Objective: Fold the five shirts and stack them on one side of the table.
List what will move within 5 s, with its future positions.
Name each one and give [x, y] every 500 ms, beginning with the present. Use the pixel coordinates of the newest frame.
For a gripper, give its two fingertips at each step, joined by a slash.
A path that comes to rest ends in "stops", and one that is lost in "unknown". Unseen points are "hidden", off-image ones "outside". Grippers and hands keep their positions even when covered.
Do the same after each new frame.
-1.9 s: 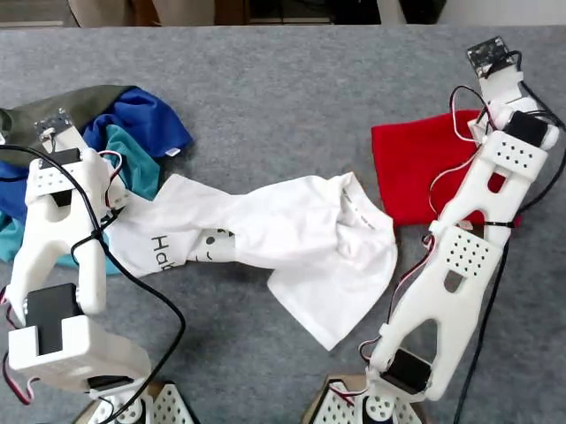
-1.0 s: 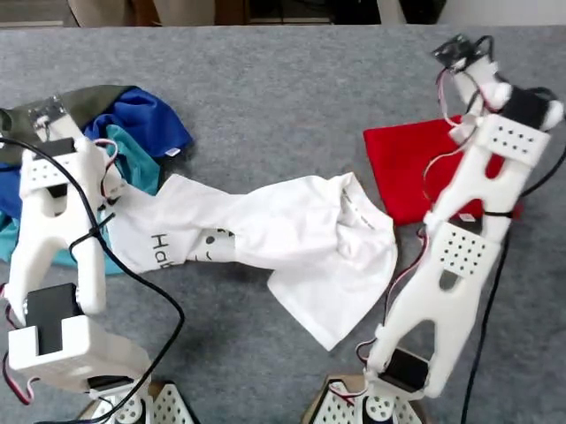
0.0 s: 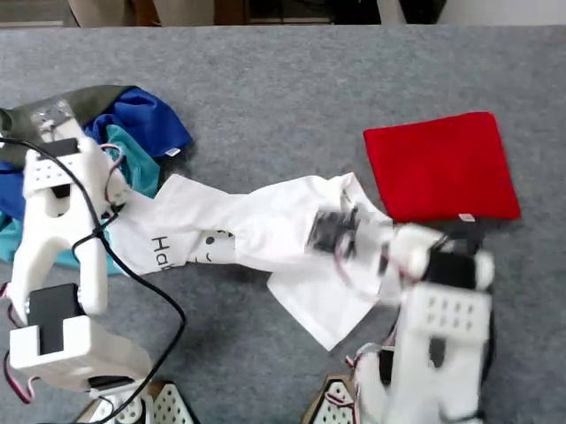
white printed shirt: [267, 238] [270, 238] [270, 238] [270, 238] [270, 238] [270, 237] [269, 236] [268, 234] [264, 228] [246, 204] [265, 186]
left gripper: [99, 193]/[106, 189] [129, 194]/[136, 191] [129, 195]/[136, 192] [129, 196]/[136, 193] [129, 196]/[136, 193] [129, 196]/[136, 193] [129, 196]/[136, 193] [129, 196]/[136, 193] [119, 185]/[126, 181] [67, 130]/[76, 126] [48, 139]/[57, 135]
right gripper: [349, 261]/[358, 237] [317, 296]/[322, 269] [303, 308]/[305, 283] [290, 320]/[287, 296] [285, 313]/[283, 297] [281, 307]/[278, 298] [278, 303]/[276, 294] [276, 299]/[273, 291] [298, 276]/[297, 269] [416, 177]/[426, 173] [480, 92]/[495, 91]

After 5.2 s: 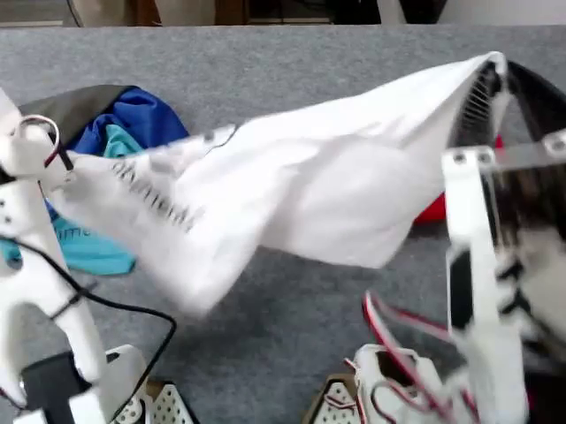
white printed shirt: [283, 181] [274, 177] [261, 194] [266, 185] [270, 184] [270, 185] [239, 161] [246, 171] [260, 185] [256, 185] [256, 183]
left gripper: [49, 159]/[58, 155] [85, 166]/[93, 163] [80, 155]/[119, 150] [86, 123]/[128, 115] [252, 216]/[290, 237] [279, 228]/[311, 247] [219, 180]/[229, 183] [204, 190]/[222, 193] [196, 220]/[233, 228] [232, 249]/[264, 264] [225, 231]/[240, 236]
right gripper: [491, 62]/[506, 62] [426, 110]/[438, 106] [382, 122]/[392, 117] [384, 97]/[393, 95] [411, 113]/[420, 113] [411, 119]/[420, 119] [407, 118]/[416, 118] [400, 117]/[409, 116] stops

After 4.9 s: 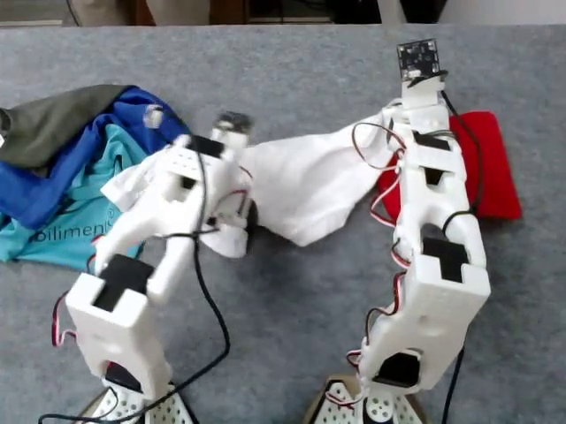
white printed shirt: [256, 184] [252, 178] [252, 177] [252, 178] [253, 180] [254, 181] [254, 181] [252, 180] [252, 179] [252, 171] [220, 159]
left gripper: [232, 240]/[248, 246] [196, 196]/[210, 199] [164, 181]/[189, 181] [137, 168]/[173, 163] [156, 185]/[193, 185] [202, 221]/[234, 234] [227, 240]/[253, 255] [221, 226]/[237, 232] [204, 210]/[213, 214] [187, 171]/[195, 173] [87, 144]/[99, 143]
right gripper: [400, 117]/[409, 116] [399, 116]/[408, 115] [399, 116]/[408, 115] [399, 116]/[408, 115] [399, 116]/[408, 115] [399, 116]/[408, 115] [399, 116]/[408, 115] [397, 118]/[406, 117] [396, 120]/[405, 119] [404, 104]/[413, 103] [458, 37]/[472, 37]

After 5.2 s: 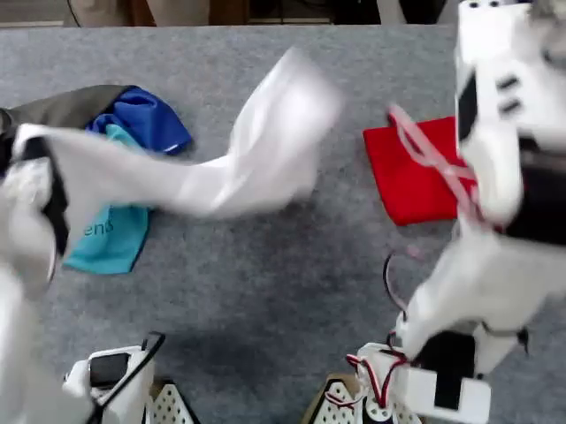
white printed shirt: [199, 155] [97, 269] [100, 265] [101, 260] [108, 255] [161, 249] [213, 243] [233, 243] [231, 246] [232, 242] [238, 232]
left gripper: [25, 141]/[37, 139] [0, 265]/[0, 268] [0, 215]/[2, 216] [2, 176]/[7, 177] [19, 185]/[28, 186] [62, 197]/[72, 198] [105, 209]/[115, 211] [128, 231]/[138, 232] [134, 248]/[144, 249] stops
right gripper: [491, 0]/[508, 0] [564, 137]/[564, 141] [369, 154]/[380, 141] [198, 188]/[215, 162] [156, 263]/[161, 238] [229, 230]/[234, 213] [302, 197]/[308, 188] [320, 187]/[336, 174] [295, 211]/[317, 191] [281, 225]/[297, 208] [301, 179]/[311, 170]

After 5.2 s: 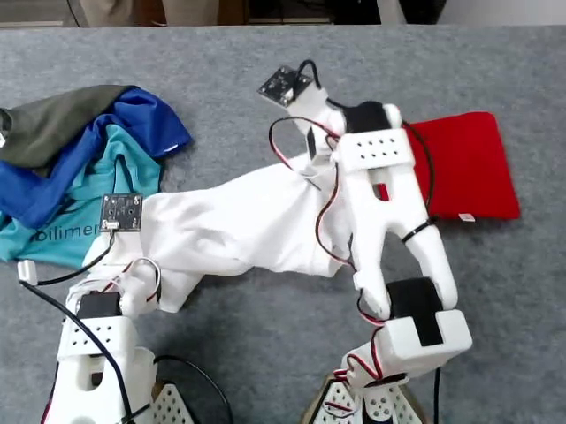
white printed shirt: [241, 228] [243, 200] [241, 228] [239, 228] [238, 228] [241, 229] [244, 234] [246, 254] stops
left gripper: [134, 249]/[144, 250] [134, 249]/[144, 250] [134, 249]/[144, 250] [130, 250]/[140, 250] [127, 250]/[137, 250] stops
right gripper: [310, 161]/[317, 155] [333, 100]/[342, 95] [347, 13]/[385, 0] [318, 168]/[345, 146] [261, 185]/[281, 166] [283, 172]/[296, 160] [303, 180]/[310, 174] [316, 252]/[324, 245] [325, 232]/[340, 219] [324, 219]/[344, 201] [285, 231]/[303, 214]

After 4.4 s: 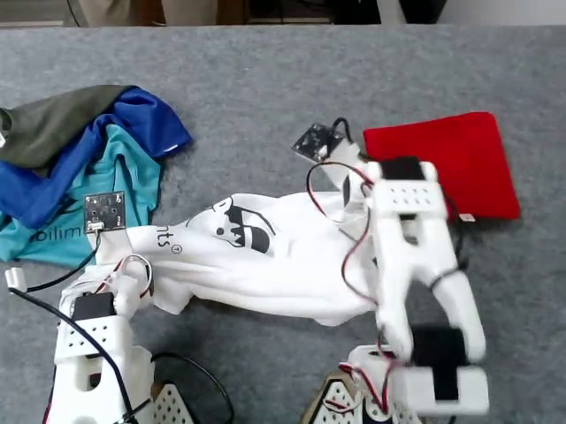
white printed shirt: [252, 254] [250, 254] [249, 254] [249, 254] [249, 254] [249, 254] [249, 244] [248, 231] [248, 231] [248, 231] [251, 219]
right gripper: [332, 216]/[352, 199] [293, 229]/[311, 211] [275, 219]/[294, 202] [294, 195]/[313, 178] [295, 198]/[311, 185] [290, 208]/[301, 200] [292, 181]/[300, 175] [288, 161]/[306, 148] [292, 165]/[305, 155] [295, 169]/[304, 162] [301, 146]/[309, 139]

